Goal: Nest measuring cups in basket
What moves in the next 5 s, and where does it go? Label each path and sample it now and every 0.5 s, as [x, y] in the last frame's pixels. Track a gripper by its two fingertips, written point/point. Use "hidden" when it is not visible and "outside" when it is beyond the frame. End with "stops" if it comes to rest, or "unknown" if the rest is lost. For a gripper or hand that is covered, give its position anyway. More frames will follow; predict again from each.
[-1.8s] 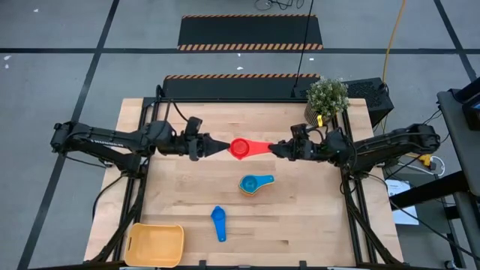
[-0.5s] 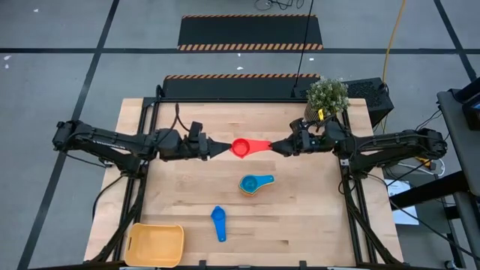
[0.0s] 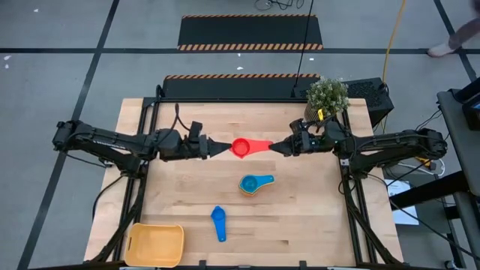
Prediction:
red measuring cup: [248, 147] [265, 161] [265, 179] [256, 182] stops
robot's left gripper: [232, 146]/[232, 145] [224, 147]/[223, 148] [220, 154]/[220, 155] [220, 155]/[221, 156] [220, 155]/[221, 156] [220, 156]/[220, 156] [220, 156]/[220, 157] [220, 155]/[220, 156] [221, 150]/[221, 151] stops
robot's right gripper: [268, 147]/[268, 147] [285, 159]/[285, 159] [286, 180]/[286, 180] [272, 177]/[272, 177] [266, 179]/[266, 179] [264, 180]/[264, 180] [271, 178]/[271, 178] stops

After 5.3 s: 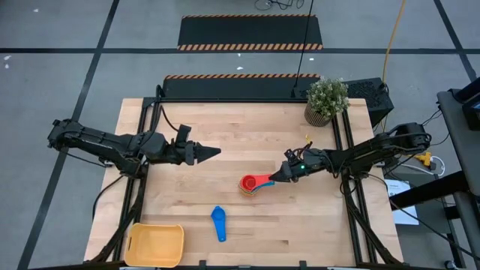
robot's left gripper: [221, 150]/[221, 151] [221, 150]/[221, 151] [220, 156]/[221, 157] [214, 186]/[215, 187] [210, 211]/[215, 216] [216, 204]/[224, 208] [216, 201]/[224, 207] [216, 201]/[223, 208] [216, 204]/[219, 213] [218, 198]/[219, 209] [215, 202]/[215, 213]
robot's right gripper: [268, 179]/[270, 179] [270, 178]/[273, 178] [278, 179]/[282, 177] [284, 177]/[288, 174] [281, 177]/[284, 175] stops

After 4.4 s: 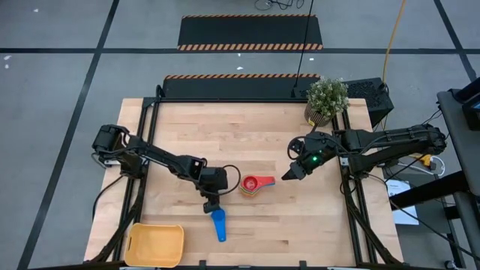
blue measuring cup: [219, 222] [219, 222] [219, 222] [219, 226] [220, 229] [220, 230] [226, 219] [235, 196] [241, 166] [243, 143] [239, 127]
robot's left gripper: [218, 199]/[219, 209] [215, 201]/[215, 212] [219, 208]/[219, 219] [217, 212]/[218, 216] [218, 214]/[218, 215] [217, 216]/[217, 217] [222, 209]/[222, 209] [227, 189]/[227, 189] [228, 162]/[228, 162] [226, 143]/[226, 143] [221, 128]/[221, 128]
robot's right gripper: [282, 180]/[285, 177] [282, 180]/[285, 177] [282, 180]/[285, 177] [282, 180]/[284, 177] [282, 180]/[284, 177] [282, 180]/[284, 177] [281, 179]/[283, 177] [279, 179]/[281, 176] [273, 174]/[273, 171] [268, 154]/[267, 151] [269, 133]/[267, 132]

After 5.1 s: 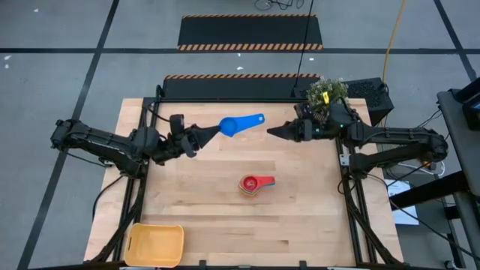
blue measuring cup: [239, 124] [246, 123] [252, 122] [253, 124] [253, 124] [253, 124] [259, 125] [280, 132] [293, 142] [274, 162] [261, 174]
robot's left gripper: [221, 127]/[221, 128] [226, 126]/[226, 126] [235, 127]/[235, 127] [236, 128]/[236, 128] [236, 128]/[236, 128] [237, 128]/[237, 128] [226, 118]/[226, 118] [212, 116]/[211, 117] [211, 129]/[211, 131] stops
robot's right gripper: [270, 131]/[267, 131] [271, 121]/[268, 122] [273, 113]/[270, 116] [276, 116]/[272, 119] [275, 118]/[272, 119] [273, 119]/[273, 119] [277, 115]/[277, 115] [303, 127]/[303, 127] [315, 136]/[315, 136] [289, 159]/[289, 159] [275, 169]/[275, 169]

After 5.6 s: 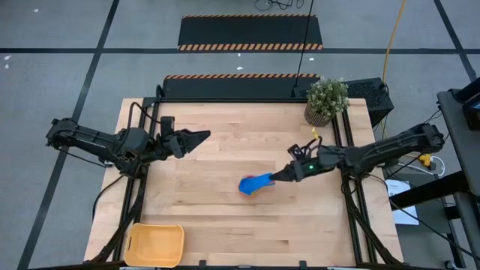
robot's left gripper: [211, 132]/[211, 134] [211, 132]/[211, 134] [213, 134]/[213, 136] [214, 135]/[214, 137] [214, 135]/[214, 136] [214, 135]/[214, 136] [214, 134]/[214, 135] [214, 134]/[214, 135] [227, 136]/[228, 140] [248, 141]/[251, 146] [248, 144]/[250, 149]

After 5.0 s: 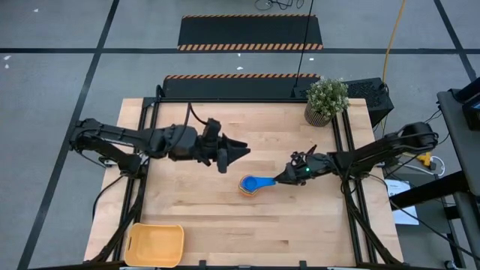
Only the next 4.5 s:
robot's left gripper: [248, 144]/[250, 149] [254, 152]/[257, 157] [258, 171]/[260, 175] [254, 179]/[255, 182] [247, 186]/[248, 188] [251, 186]/[252, 188] [243, 185]/[244, 187] stops

